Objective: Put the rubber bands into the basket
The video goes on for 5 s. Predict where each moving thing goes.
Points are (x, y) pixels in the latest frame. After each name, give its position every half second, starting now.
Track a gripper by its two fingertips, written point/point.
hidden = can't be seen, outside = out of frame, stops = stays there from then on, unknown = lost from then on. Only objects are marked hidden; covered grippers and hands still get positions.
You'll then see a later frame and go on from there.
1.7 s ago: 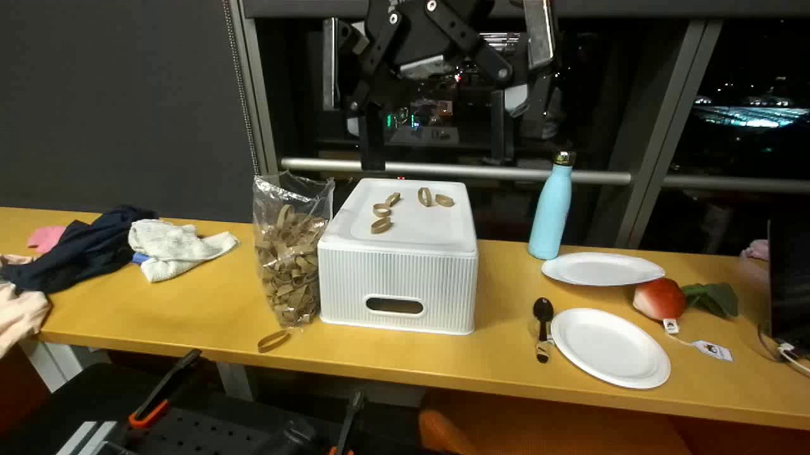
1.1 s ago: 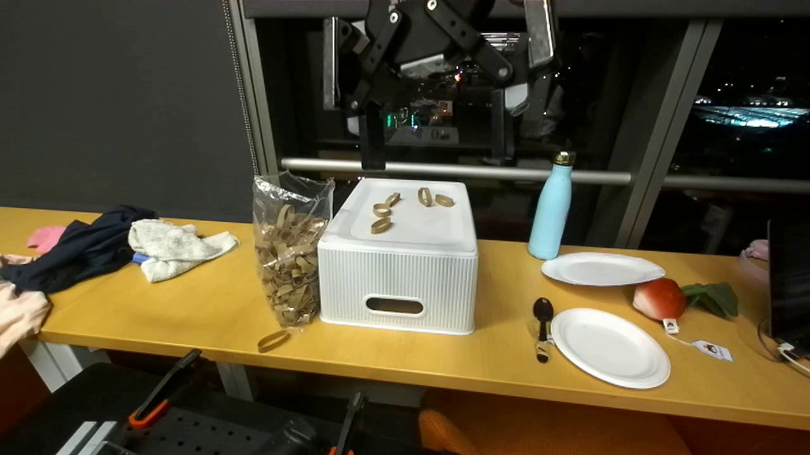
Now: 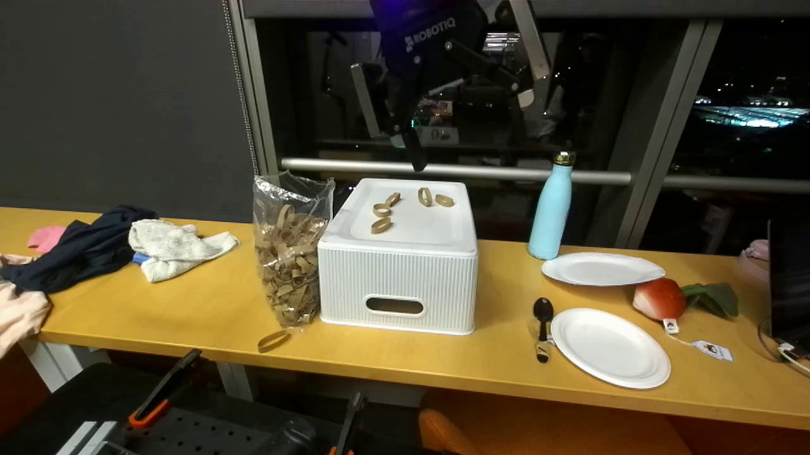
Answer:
tan rubber band: (444, 200) (444, 200) (444, 200) (444, 200) (444, 200) (444, 200) (444, 200) (444, 200) (444, 200) (439, 200) (428, 194)
gripper: (530, 141)/(434, 168) (599, 107)/(502, 140) (570, 121)/(501, 132) (513, 129)/(460, 133) (497, 149)/(451, 150) (484, 170)/(443, 174) (455, 180)/(417, 185) (453, 196)/(415, 200) (452, 200)/(415, 204) (445, 206)/(425, 208) (433, 205)/(431, 205)

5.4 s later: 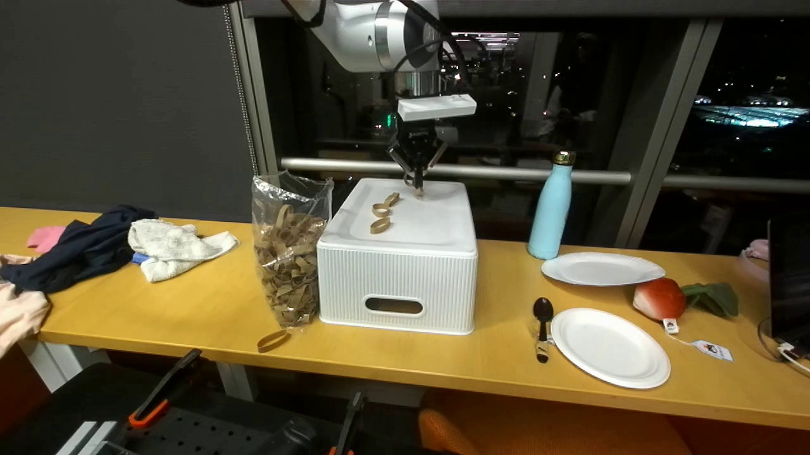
tan rubber band: (413, 182) (379, 152) (333, 145) (307, 162) (305, 173) (303, 187) (301, 200) (299, 212) stops
tan rubber band: (419, 188) (387, 159) (342, 153) (316, 170) (313, 179) (311, 191) (308, 202) (306, 214) stops
gripper: (420, 187)/(418, 187) (390, 156)/(388, 157) (344, 149)/(342, 150) (317, 166)/(315, 167) (314, 173)/(312, 174) (315, 180)/(308, 183) (328, 171)/(295, 185) (356, 140)/(311, 160) (391, 140)/(346, 154) (407, 164)/(365, 176) (414, 185)/(375, 196)

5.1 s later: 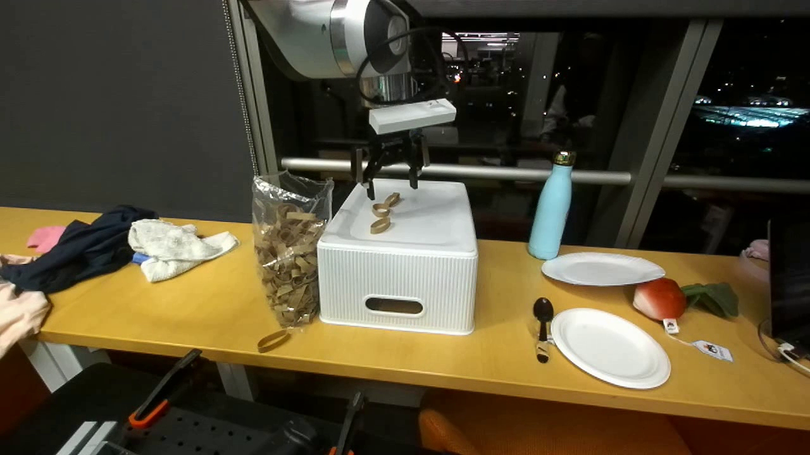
tan rubber band: (391, 200) (391, 200) (391, 200) (391, 200) (391, 199) (391, 195) (376, 176) (340, 144) (308, 144) (300, 158) (297, 184)
tan rubber band: (381, 210) (381, 210) (381, 210) (381, 210) (382, 208) (383, 203) (368, 184) (329, 150) (295, 152) (285, 167) (283, 191)
gripper: (413, 188)/(375, 198) (410, 194)/(373, 204) (411, 195)/(375, 204) (411, 196)/(376, 205) (404, 200)/(382, 206) (393, 202)/(391, 202) (379, 186)/(378, 187) (336, 144)/(335, 144) (300, 149)/(298, 149) (295, 168)/(294, 168) (297, 174)/(292, 175)

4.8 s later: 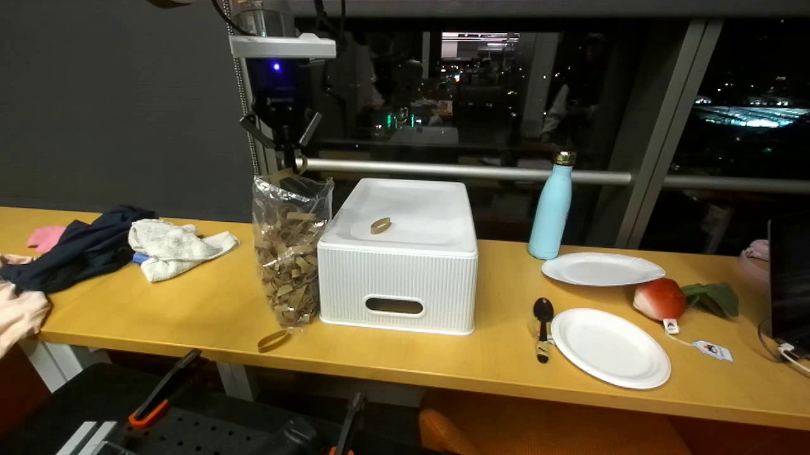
tan rubber band: (299, 164) (295, 210) stops
tan rubber band: (282, 174) (283, 213) stops
gripper: (295, 172)/(294, 173) (307, 172)/(284, 175) (333, 146)/(283, 156) (371, 140)/(315, 155) (409, 161)/(359, 180) (413, 188)/(366, 206) (415, 199)/(370, 216) (415, 207)/(372, 224) (415, 211)/(372, 228) (409, 218)/(382, 229) (397, 226)/(395, 227)

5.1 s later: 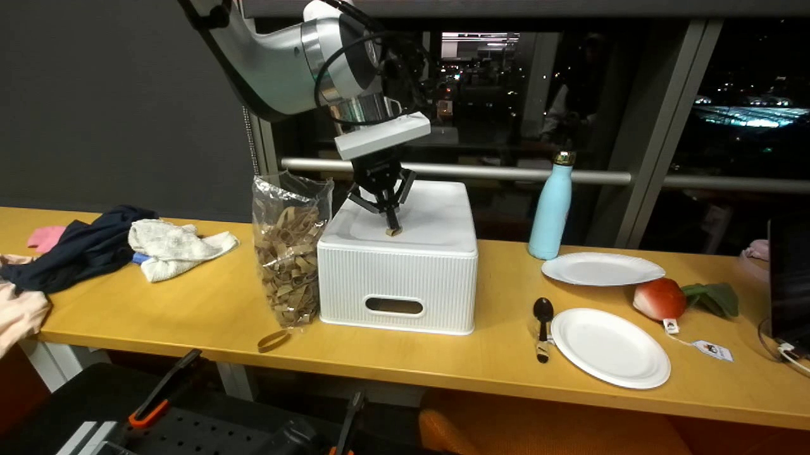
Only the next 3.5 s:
tan rubber band: (394, 230) (388, 211) (363, 176) (330, 175) (318, 179) (306, 184) (304, 212) (304, 212)
gripper: (396, 227)/(395, 227) (392, 209)/(392, 209) (358, 161)/(358, 161) (322, 168)/(321, 168) (305, 173)/(305, 173) (300, 177)/(300, 178) (312, 168)/(288, 178) (330, 141)/(285, 160)

